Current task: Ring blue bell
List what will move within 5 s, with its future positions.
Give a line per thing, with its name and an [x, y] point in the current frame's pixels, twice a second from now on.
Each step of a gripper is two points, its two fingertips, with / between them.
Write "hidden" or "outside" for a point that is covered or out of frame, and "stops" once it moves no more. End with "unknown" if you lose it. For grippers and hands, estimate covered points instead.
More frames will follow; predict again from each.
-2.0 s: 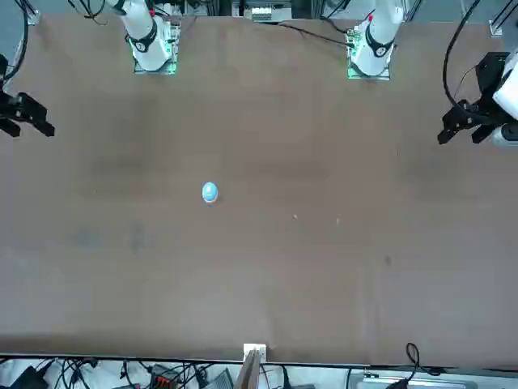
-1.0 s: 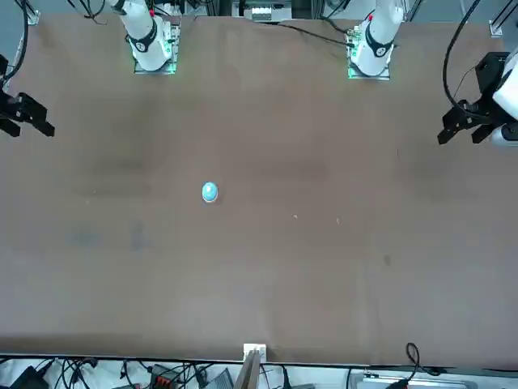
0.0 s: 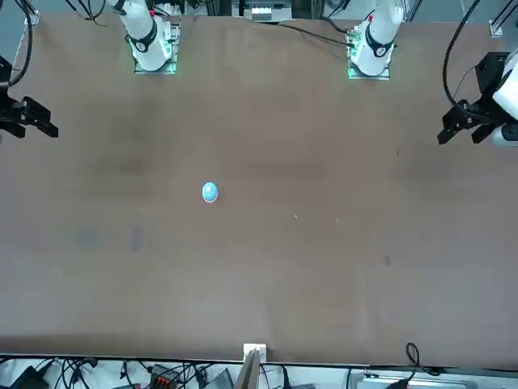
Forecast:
left gripper: [57, 136]/[23, 136] [54, 140]/[36, 140] [53, 139]/[43, 139] [54, 138]/[51, 138] [85, 143]/[83, 143] [132, 155]/[129, 155] [173, 170]/[171, 170] [196, 183]/[193, 183] [206, 187]/[204, 187] [209, 187]/[207, 187] [211, 186]/[209, 186]

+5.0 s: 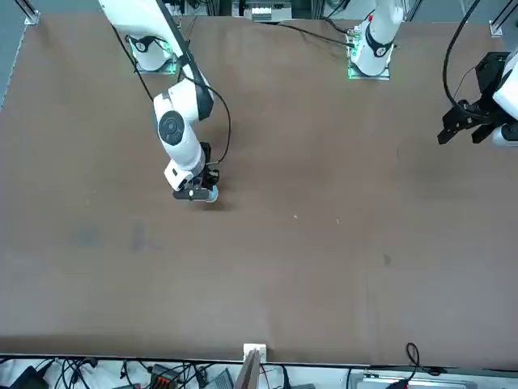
left gripper: [211, 186]/[209, 186] [211, 186]/[209, 186] [211, 186]/[209, 186] [212, 188]/[209, 188] [212, 190]/[210, 190] [212, 190]/[210, 190] [211, 189]/[209, 189] [202, 182]/[199, 182] [169, 171]/[166, 171] [126, 175]/[124, 175] [81, 175]/[78, 175]

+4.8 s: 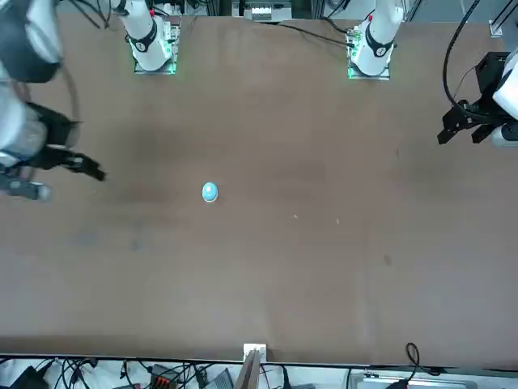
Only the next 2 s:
left gripper: [104, 179]/[102, 179] [57, 171]/[54, 172] [60, 148]/[25, 150] [68, 122]/[33, 125] [71, 126]/[37, 129]

